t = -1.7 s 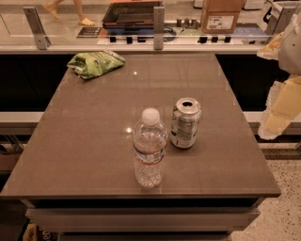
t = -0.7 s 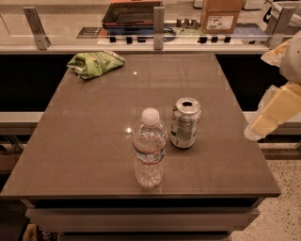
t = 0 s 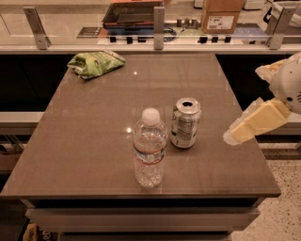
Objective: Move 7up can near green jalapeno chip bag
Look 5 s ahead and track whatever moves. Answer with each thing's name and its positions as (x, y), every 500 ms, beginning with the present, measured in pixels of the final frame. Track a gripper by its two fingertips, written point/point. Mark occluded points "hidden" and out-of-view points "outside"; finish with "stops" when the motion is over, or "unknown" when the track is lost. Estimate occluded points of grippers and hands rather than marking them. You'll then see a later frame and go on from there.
robot gripper with cream fingers: (228, 139)/(257, 70) (217, 139)/(251, 73) (207, 138)/(245, 77) (201, 144)/(244, 86) (186, 150)/(234, 96) (173, 150)/(224, 101) (167, 145)/(219, 98) (163, 141)/(215, 97) (164, 136)/(208, 98) (167, 126)/(197, 103) (168, 121)/(193, 103)

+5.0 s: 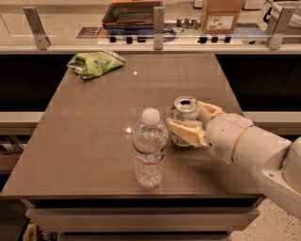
7up can: (184, 121) (182, 123) (182, 109) (180, 88) (173, 67) (164, 50) (150, 47) (137, 49) (127, 58) (120, 64) (114, 65)
robot gripper with cream fingers: (168, 121)/(193, 103) (167, 123)/(191, 104) (167, 110)/(191, 91) (165, 90)/(189, 70) (159, 69)/(182, 49) (151, 51)/(172, 32) (138, 48)/(158, 29) (126, 51)/(145, 33) (116, 58)/(135, 41) (109, 64)/(127, 47) (103, 65)/(121, 48)

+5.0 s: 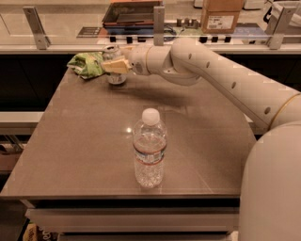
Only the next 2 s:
robot gripper with cream fingers: (103, 65)/(121, 48) (103, 64)/(121, 48) (101, 66)/(122, 47) (98, 70)/(125, 46) (96, 73)/(128, 44)

